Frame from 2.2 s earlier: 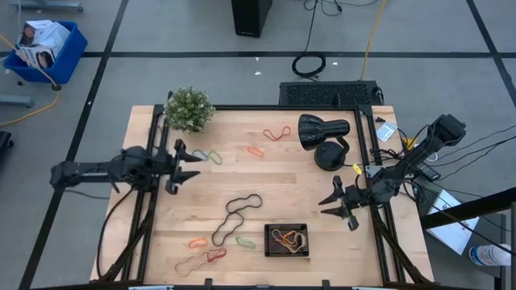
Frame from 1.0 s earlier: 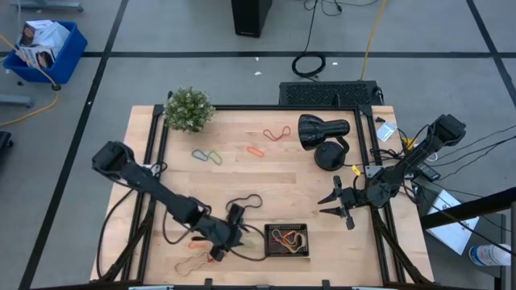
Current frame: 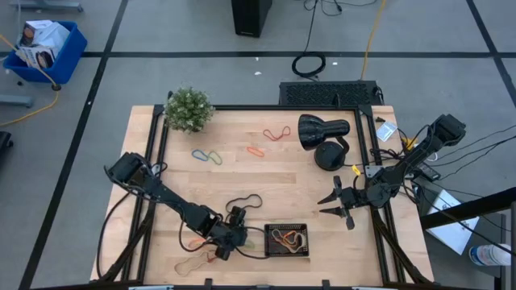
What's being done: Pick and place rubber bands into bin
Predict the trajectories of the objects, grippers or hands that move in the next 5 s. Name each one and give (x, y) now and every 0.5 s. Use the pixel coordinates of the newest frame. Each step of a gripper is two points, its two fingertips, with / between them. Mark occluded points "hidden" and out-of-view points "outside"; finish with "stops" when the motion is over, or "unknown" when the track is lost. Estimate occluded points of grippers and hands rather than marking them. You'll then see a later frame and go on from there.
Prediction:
green rubber band: (245, 242) (245, 242) (247, 241) (261, 235) (272, 233) (278, 237) (280, 239) (279, 238) (277, 236) stops
robot's left gripper: (247, 231)/(243, 243) (244, 236)/(244, 237) (244, 241)/(244, 241) (257, 231)/(257, 231) (272, 228)/(272, 228) (276, 229)/(276, 230) (275, 233)/(275, 234) (277, 233)/(276, 234) (277, 229)/(273, 235) (253, 198)/(251, 205) (231, 179)/(233, 185)

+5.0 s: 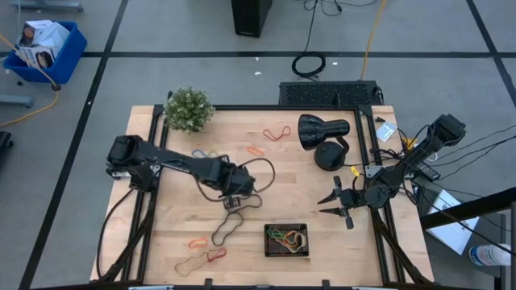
black rubber band: (244, 203) (244, 203) (244, 203) (244, 203) (245, 203) (245, 203) (250, 209) (267, 225) (287, 242) stops
robot's left gripper: (231, 179)/(233, 185) (237, 192)/(237, 198) (239, 195)/(239, 201) (240, 195)/(240, 201) (238, 196)/(239, 201) (237, 200)/(237, 200) (249, 200)/(248, 200) (271, 217)/(270, 217) (288, 227)/(288, 228) (292, 232)/(291, 233) (290, 236)/(290, 238)

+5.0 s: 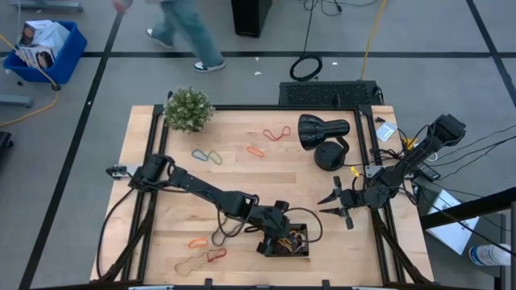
black rubber band: (227, 229) (227, 229) (227, 229) (227, 229) (227, 229) (227, 229) (227, 229) (227, 229) (227, 229) (237, 224) (246, 219)
robot's left gripper: (290, 236)/(290, 238) (291, 233)/(291, 235) (292, 231)/(290, 239) (281, 220)/(277, 235) (232, 200)/(232, 214) (235, 201)/(236, 214) (236, 206)/(236, 218) (235, 209)/(235, 220) (234, 215)/(234, 216) (236, 214)/(236, 214) (252, 213)/(251, 214)

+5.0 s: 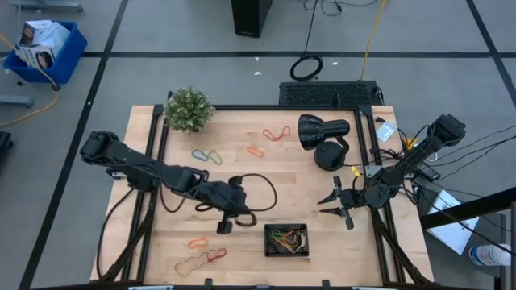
black rubber band: (246, 219) (252, 222) (259, 225) (265, 231) (271, 237) (277, 243) (281, 245) (286, 247) stops
robot's left gripper: (252, 213)/(251, 214) (261, 220)/(260, 222) (265, 219)/(265, 219) (278, 229)/(278, 230) (284, 231)/(283, 231) (282, 233)/(282, 234) (280, 235)/(279, 239) (279, 231)/(276, 238) (249, 222)/(247, 229) (223, 227)/(219, 235) (216, 233)/(211, 239)

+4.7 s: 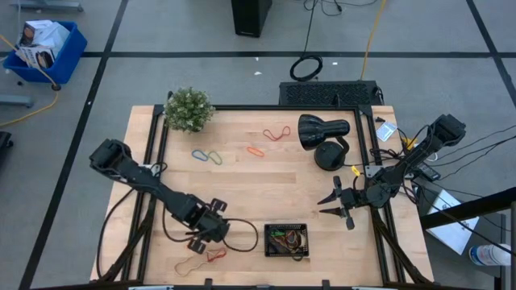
robot's left gripper: (218, 229)/(215, 236) (215, 234)/(210, 241) (209, 236)/(204, 243) (208, 239)/(203, 245) (206, 239)/(204, 242) (208, 237)/(208, 238) (227, 239)/(227, 239) (267, 239)/(267, 239) (290, 230)/(290, 230) (292, 232)/(292, 233) (288, 235)/(287, 238)

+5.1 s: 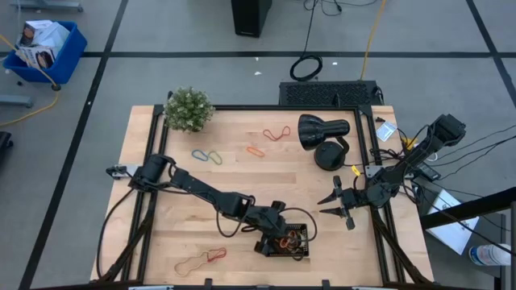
robot's left gripper: (288, 235)/(287, 238) (287, 235)/(284, 243) (281, 228)/(275, 243) (241, 221)/(236, 239) (226, 233)/(224, 250) (223, 231)/(223, 249) (221, 237)/(221, 254) (221, 244)/(221, 256) (222, 247)/(222, 253) (222, 250)/(222, 254) (220, 251)/(220, 252)

